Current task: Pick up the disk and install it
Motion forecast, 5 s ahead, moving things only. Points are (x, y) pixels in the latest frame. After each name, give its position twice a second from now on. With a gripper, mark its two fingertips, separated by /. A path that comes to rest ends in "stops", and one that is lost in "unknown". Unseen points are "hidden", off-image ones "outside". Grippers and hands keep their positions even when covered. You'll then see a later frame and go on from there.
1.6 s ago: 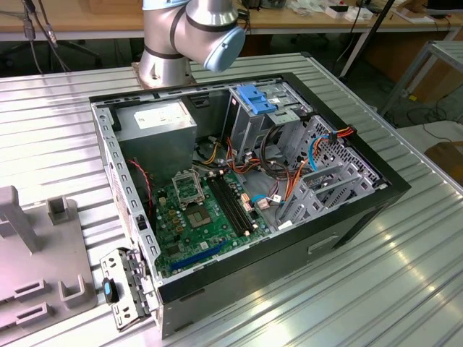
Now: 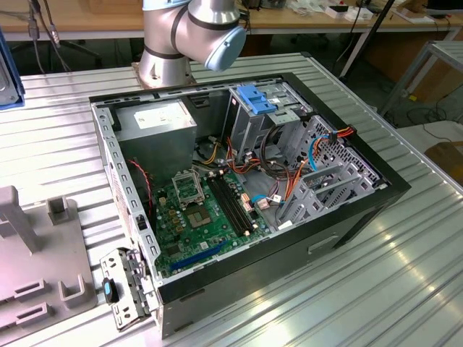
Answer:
hard disk in blue caddy: (9, 76) (12, 70) (15, 63) (18, 58) (22, 56) (27, 54) (31, 53) (35, 52) (40, 51) (44, 51) (47, 50)

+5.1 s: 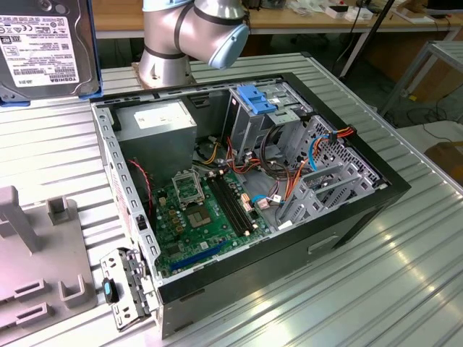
hard disk in blue caddy: (48, 50) (54, 49) (61, 47) (73, 46) (84, 45) (99, 44) (111, 43) (113, 43) (127, 43) (146, 42) (169, 42)

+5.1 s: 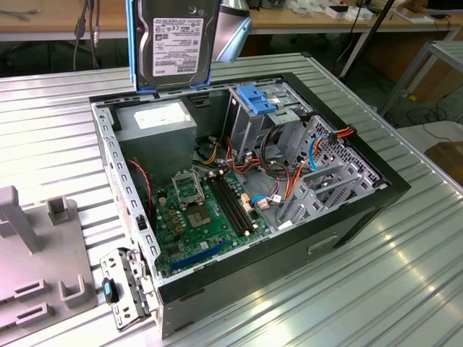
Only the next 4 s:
hard disk in blue caddy: (174, 42) (176, 42) (179, 43) (182, 43) (186, 45) (191, 49) (195, 51) (199, 54) (203, 57)
gripper: outside outside outside outside (168, 3)/outside (172, 8)/outside (176, 13)/(167, 2) (180, 19)/(171, 6) (183, 22)/(174, 10)

